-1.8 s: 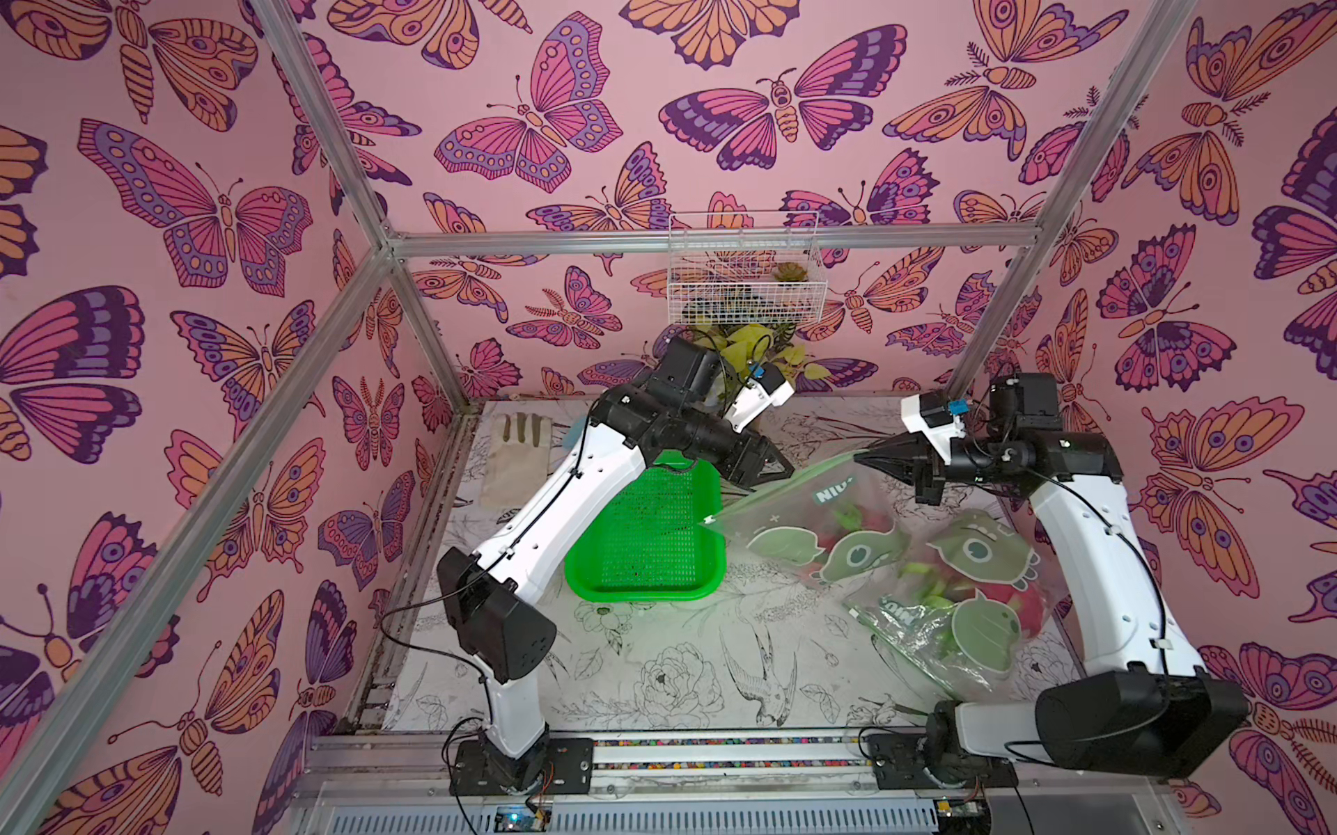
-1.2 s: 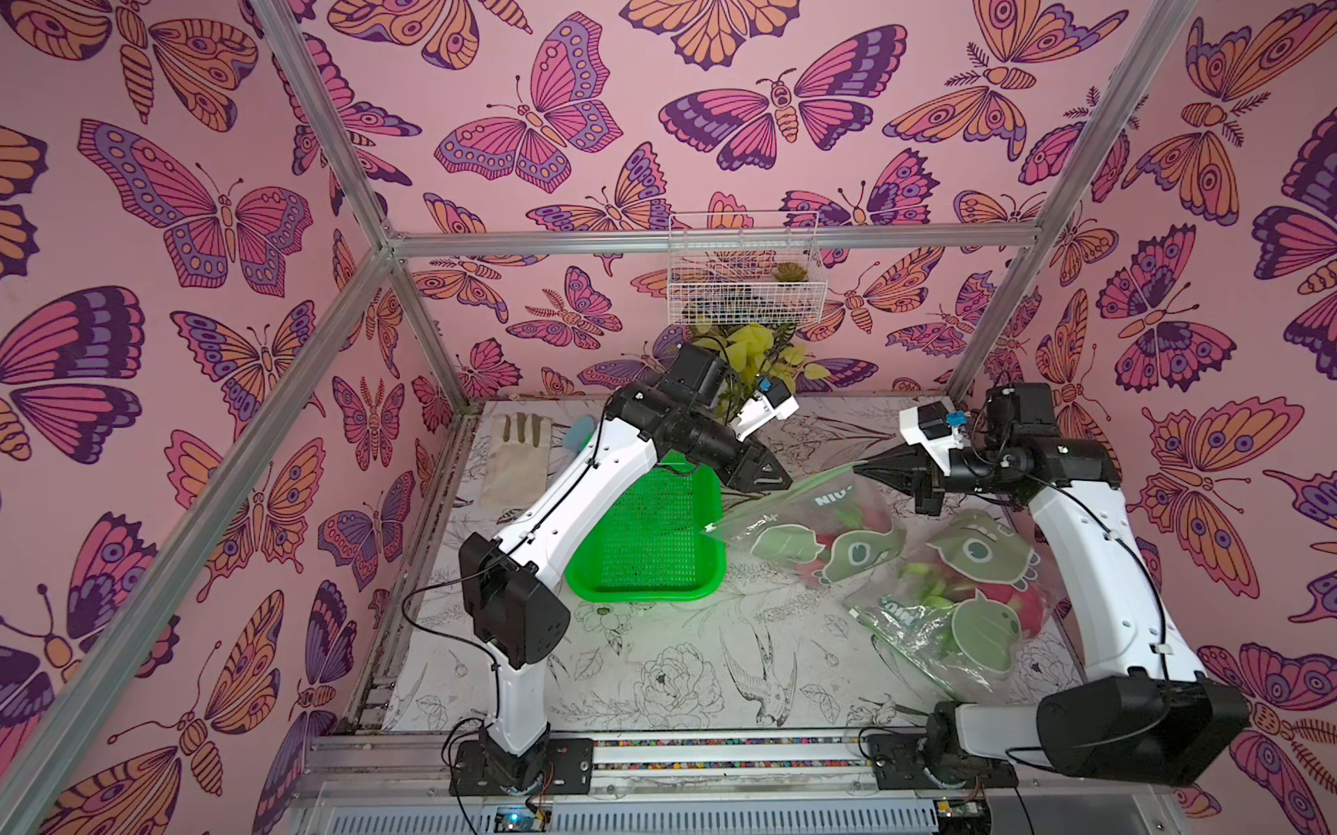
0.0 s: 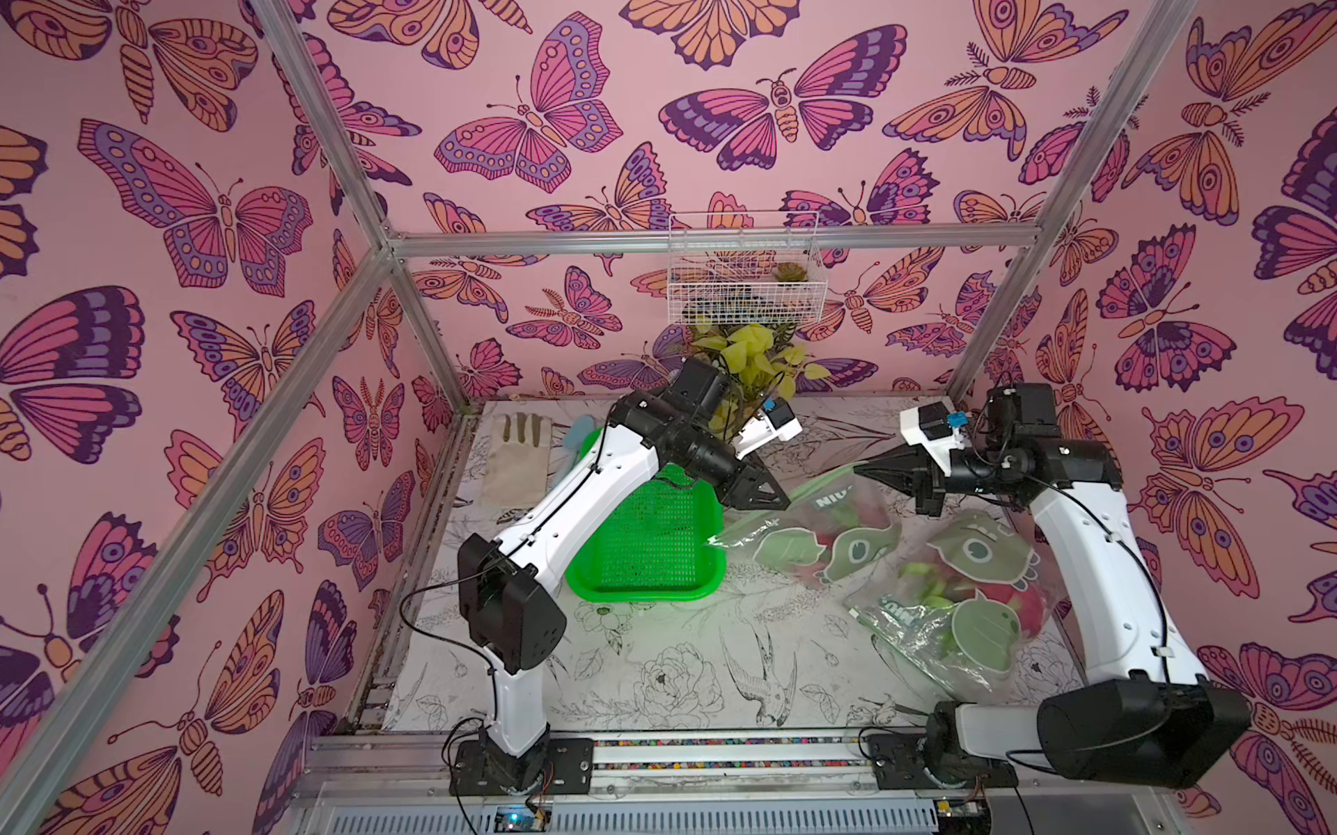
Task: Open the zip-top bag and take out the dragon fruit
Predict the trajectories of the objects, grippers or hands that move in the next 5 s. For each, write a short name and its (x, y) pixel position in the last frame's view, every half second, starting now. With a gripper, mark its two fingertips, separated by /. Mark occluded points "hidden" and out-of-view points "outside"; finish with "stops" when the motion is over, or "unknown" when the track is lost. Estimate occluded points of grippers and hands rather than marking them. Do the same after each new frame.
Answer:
clear zip-top bag with green print: (815, 530) (815, 528) (819, 520) (822, 511) (823, 509) (823, 509) (823, 505) (822, 496) (807, 493) (801, 494) (797, 502)
red dragon fruit with green scales: (848, 528) (846, 526) (843, 523) (840, 520) (836, 518) (832, 517) (829, 509) (829, 488) (816, 483) (809, 483) (808, 496)
pink dragon fruit with lime tips: (810, 553) (810, 553) (815, 554) (820, 555) (819, 553) (816, 551) (816, 544) (821, 530) stops
robot's left gripper: (784, 500)/(789, 507) (790, 506)/(791, 506) (797, 470)/(798, 470) (808, 448)/(809, 448) (807, 442)/(808, 442) (811, 442)/(812, 442) (811, 440)/(812, 440) (777, 431)/(778, 431) (756, 460)/(768, 462) (782, 452)/(797, 458) (781, 477)/(802, 483)
robot's right gripper: (855, 467)/(855, 466) (854, 465)/(855, 464) (870, 399)/(885, 397) (862, 425)/(876, 437) (867, 467)/(902, 486) (826, 468)/(843, 482) (841, 457)/(842, 457) (882, 455)/(884, 456) (835, 490)/(837, 490) (823, 483)/(824, 483) (822, 488)/(823, 489)

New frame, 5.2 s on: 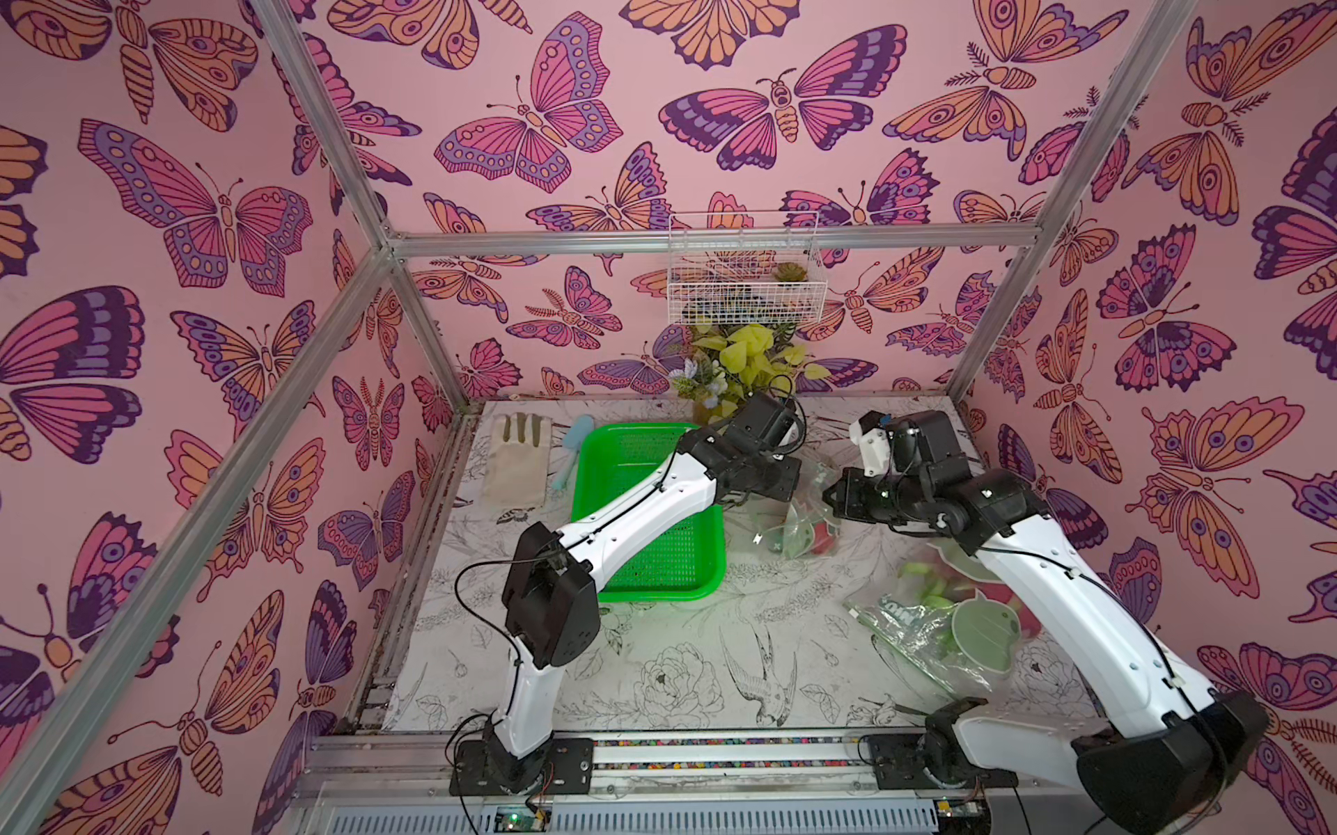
robot's left gripper: (773, 474)/(797, 481) (774, 495)/(793, 500) (766, 527)/(782, 536) (772, 532)/(783, 538) (784, 531)/(785, 531) (788, 515)/(789, 516) (777, 519)/(792, 535) (770, 527)/(784, 544) (771, 536)/(771, 537) (759, 518)/(773, 535) (753, 514)/(768, 536)
robot's right gripper: (824, 496)/(825, 496) (830, 492)/(831, 493) (824, 496)/(825, 497) (823, 496)/(824, 496) (824, 496)/(825, 496) (829, 497)/(831, 497) (830, 498)/(831, 498) (828, 515)/(829, 515) (828, 532)/(829, 532) stops

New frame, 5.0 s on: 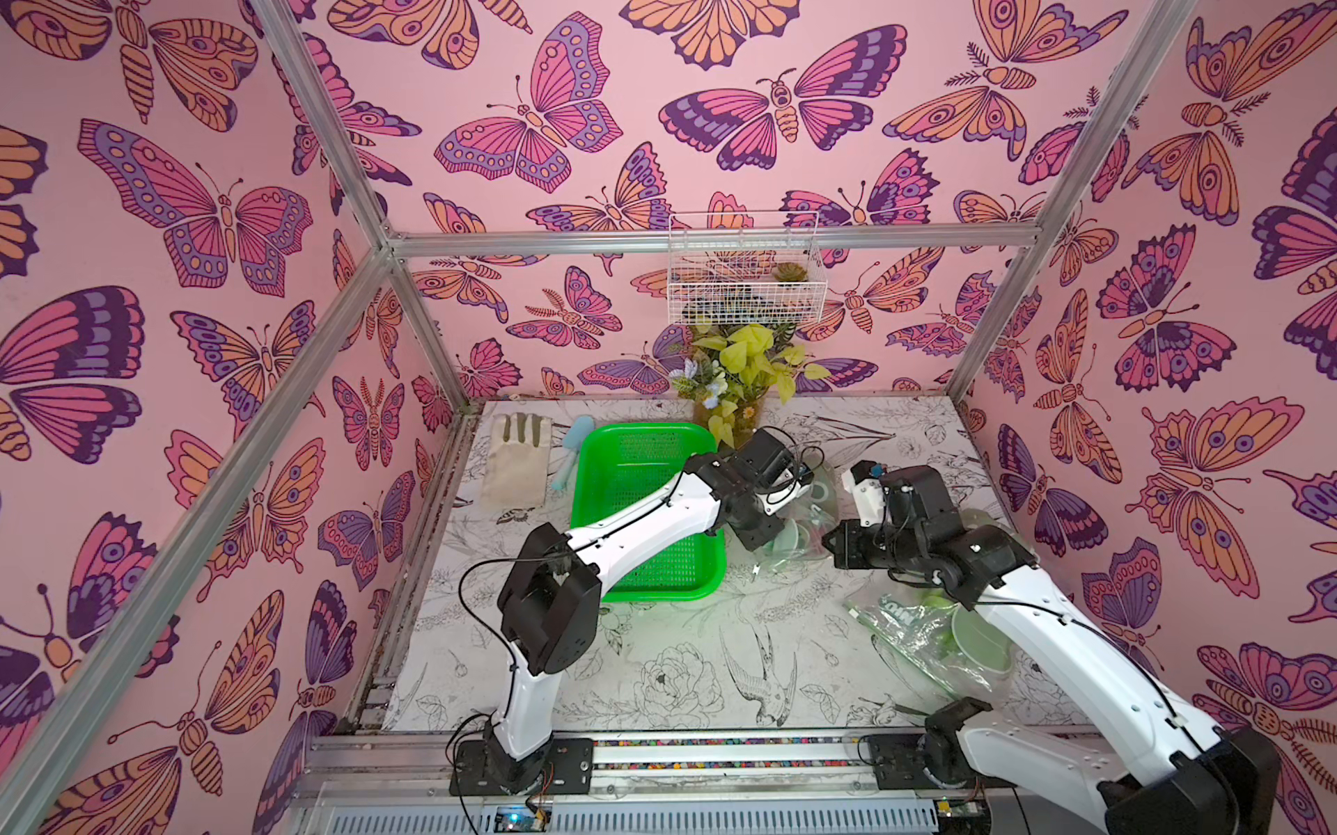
clear zip-top bag with green print: (794, 524) (792, 522) (792, 524) (816, 482) (811, 491) (798, 515) (796, 507) (784, 502) (781, 496) (788, 491) (796, 487)
red dragon fruit with green scales: (802, 520) (800, 518) (798, 516) (805, 474) (807, 480) (808, 501) (804, 497) (793, 491) (792, 484) (806, 475) (819, 465)
pink dragon fruit with lime tips: (800, 543) (798, 543) (796, 543) (810, 501) (804, 507) (794, 528) (792, 524) (781, 519) (777, 513) stops
robot's left gripper: (753, 514)/(768, 536) (758, 522)/(763, 529) (768, 527)/(769, 529) (796, 481)/(798, 482) (792, 475)/(794, 477) (794, 481)/(795, 482) (787, 474)/(788, 476) (774, 465)/(776, 466) (779, 468)/(781, 469) (786, 477)/(787, 478) (792, 479)/(794, 480)
robot's right gripper: (823, 540)/(824, 540) (822, 536)/(823, 536) (822, 531)/(824, 531) (839, 492)/(843, 492) (892, 464)/(925, 480) (859, 510)/(879, 535) (869, 474)/(888, 500) (849, 455)/(871, 475) (829, 457)/(841, 470) (829, 457)/(829, 458) (831, 442)/(832, 443)

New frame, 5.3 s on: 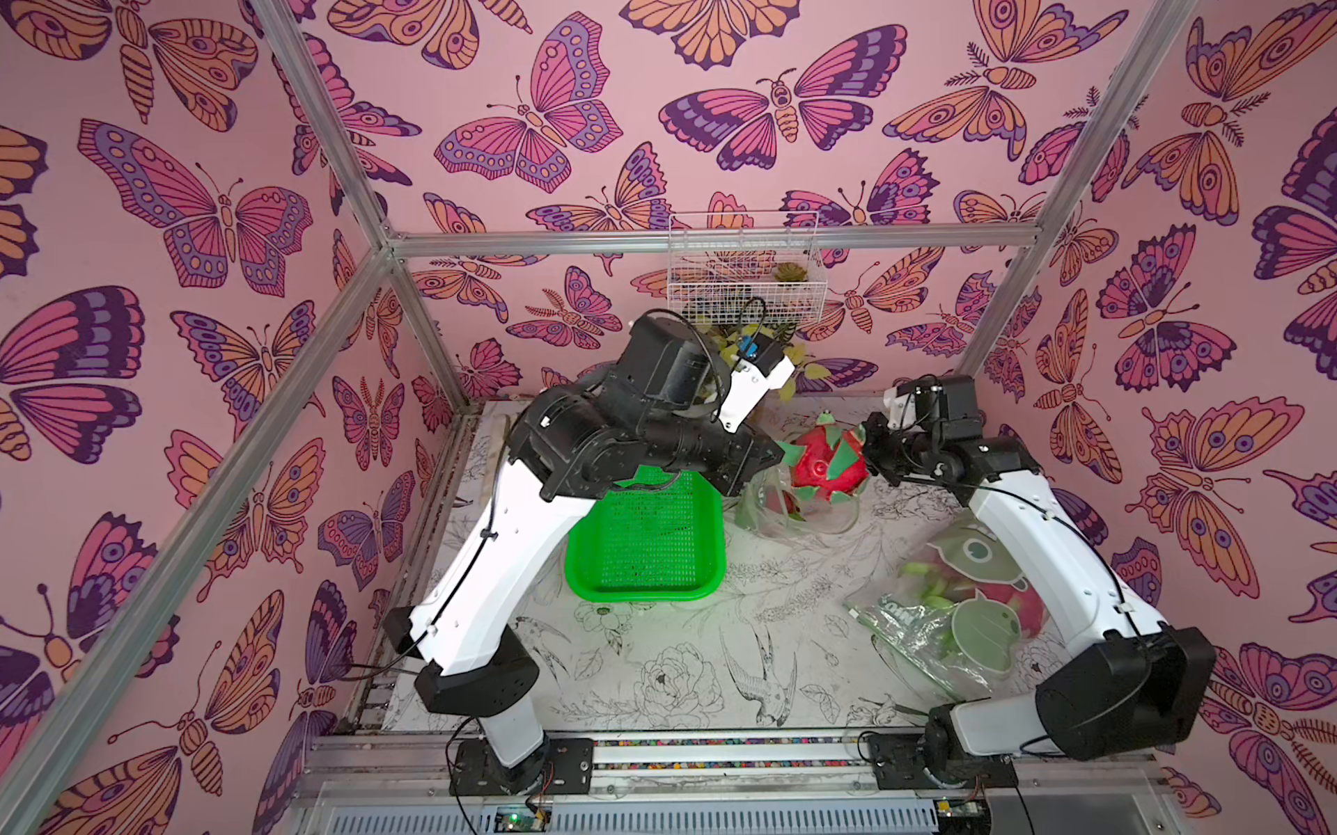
clear zip-top bag with green print: (800, 484) (800, 488) (800, 493) (800, 495) (800, 497) (799, 497) (798, 497) (797, 499) (798, 504) (802, 512) (804, 525)
red dragon fruit with green scales: (827, 459) (687, 428) (650, 461) (655, 473) (660, 484) stops
pink dragon fruit with lime tips: (779, 501) (781, 505) (783, 509) (783, 511) (783, 514) (783, 514) (784, 514) (789, 516) (793, 521) (793, 528) (790, 539)
robot's left gripper: (779, 454)/(781, 456) (663, 431)/(665, 431) (635, 456)/(637, 457) (640, 469)/(641, 469) (652, 464)/(668, 462) (685, 428)/(713, 430) (823, 462)/(832, 469) (805, 508)/(815, 515) (797, 507)/(816, 519) (797, 517)/(822, 531) (792, 531)/(819, 544)
robot's right gripper: (835, 445)/(836, 446) (841, 446)/(842, 447) (847, 448)/(848, 449) (845, 454)/(846, 455) (840, 455)/(841, 456) (838, 457)/(839, 458) (837, 453)/(837, 454) (835, 457)/(836, 458) (839, 455)/(842, 460) (878, 458)/(892, 483) (865, 496)/(884, 520)

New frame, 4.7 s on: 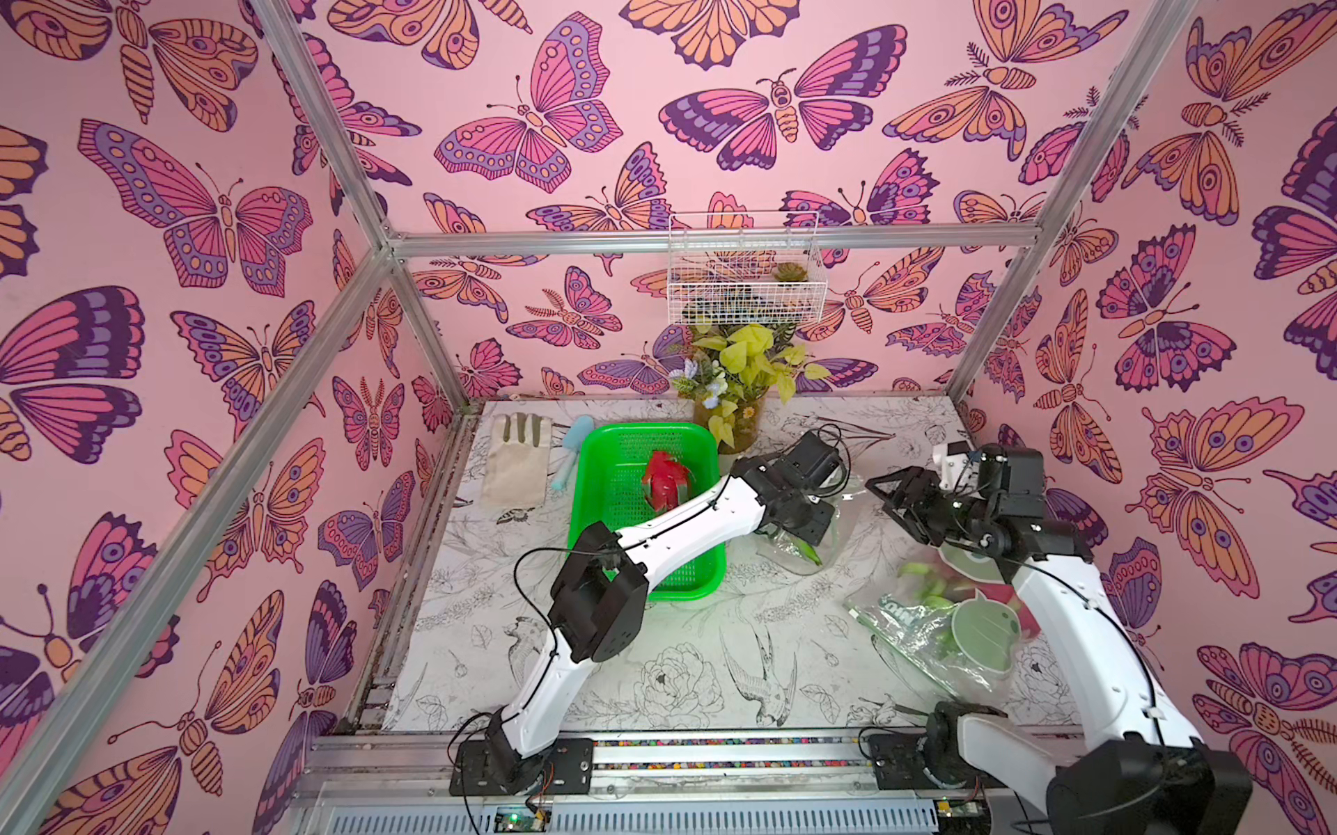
robot's left gripper: (799, 516)/(825, 529) (778, 553)/(804, 566) (801, 559)/(815, 564) (802, 555)/(823, 560) (798, 573)/(825, 577) (795, 572)/(814, 574) (801, 569)/(817, 570) (796, 560)/(815, 560) (800, 560)/(803, 559) (803, 560)/(805, 561) (817, 557)/(820, 558)
robot's right gripper: (869, 483)/(884, 505) (876, 490)/(895, 517) (837, 485)/(851, 510) (830, 499)/(831, 500) (828, 515)/(829, 516) (829, 520)/(829, 521) (830, 523)/(830, 523) (830, 523)/(830, 524) (831, 526)/(832, 527) (839, 492)/(852, 514) (844, 497)/(852, 511)

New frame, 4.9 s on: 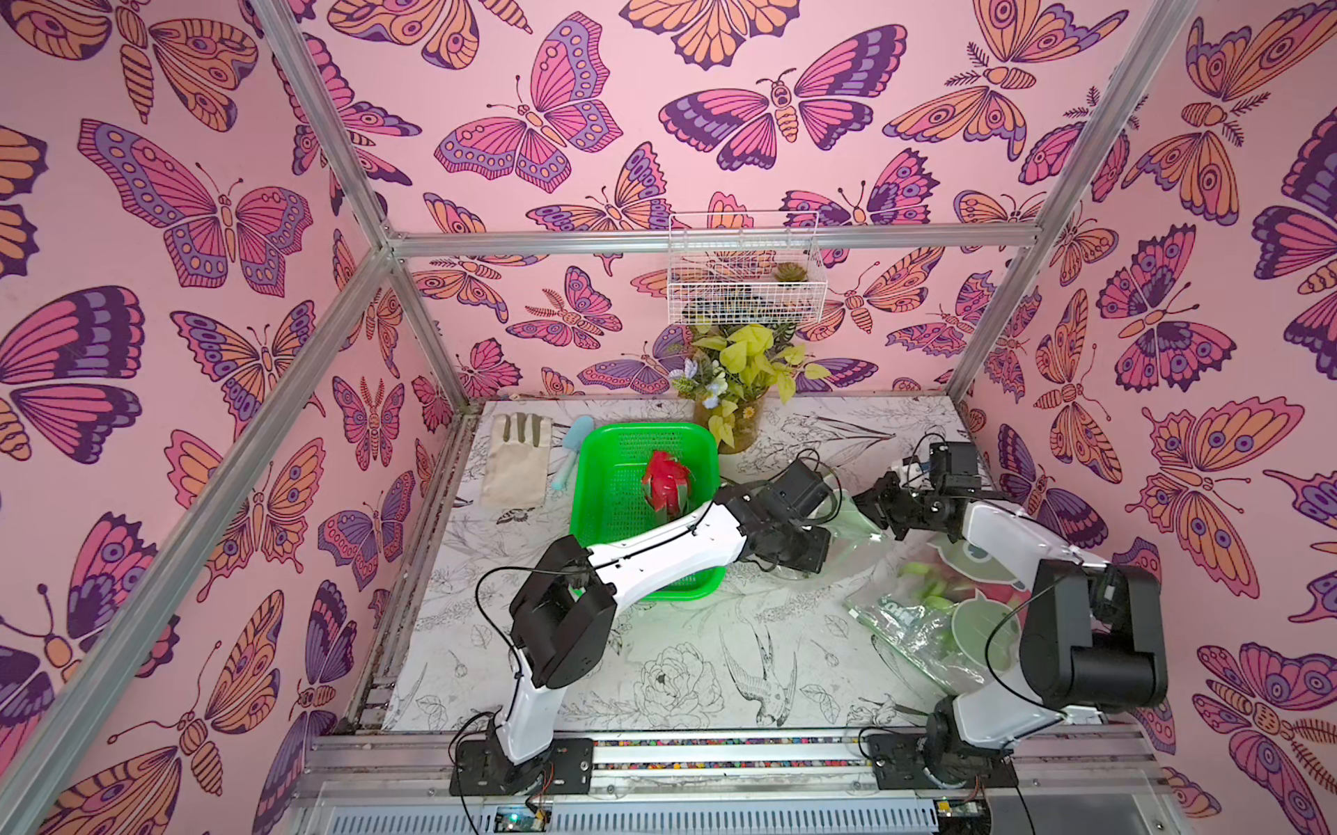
clear zip-top bag with green print: (810, 534) (809, 532) (801, 532) (804, 524) (833, 499) (832, 493) (842, 487) (856, 461) (857, 444) (852, 445) (859, 455)
pink dragon fruit with lime tips: hidden (815, 541) (808, 544) (808, 536) (804, 501) (755, 459) hidden hidden hidden (626, 496) (625, 495)
robot's left gripper: (814, 557)/(817, 558) (804, 564)/(806, 565) (797, 566)/(799, 567) (792, 555)/(794, 556) (774, 528)/(776, 529) (718, 497)/(721, 498) (642, 495)/(645, 496) (627, 489)/(630, 489) (625, 493)/(627, 493) (623, 516)/(635, 517) (632, 482)/(663, 485)
robot's right gripper: (845, 501)/(847, 505) (859, 485)/(874, 519) (845, 484)/(855, 518) (841, 501)/(841, 502) (885, 474)/(885, 474) (898, 464)/(898, 465) (902, 448)/(903, 449) (915, 405)/(916, 406) (920, 377)/(922, 380) (911, 379)/(930, 402) (923, 427)/(949, 455)

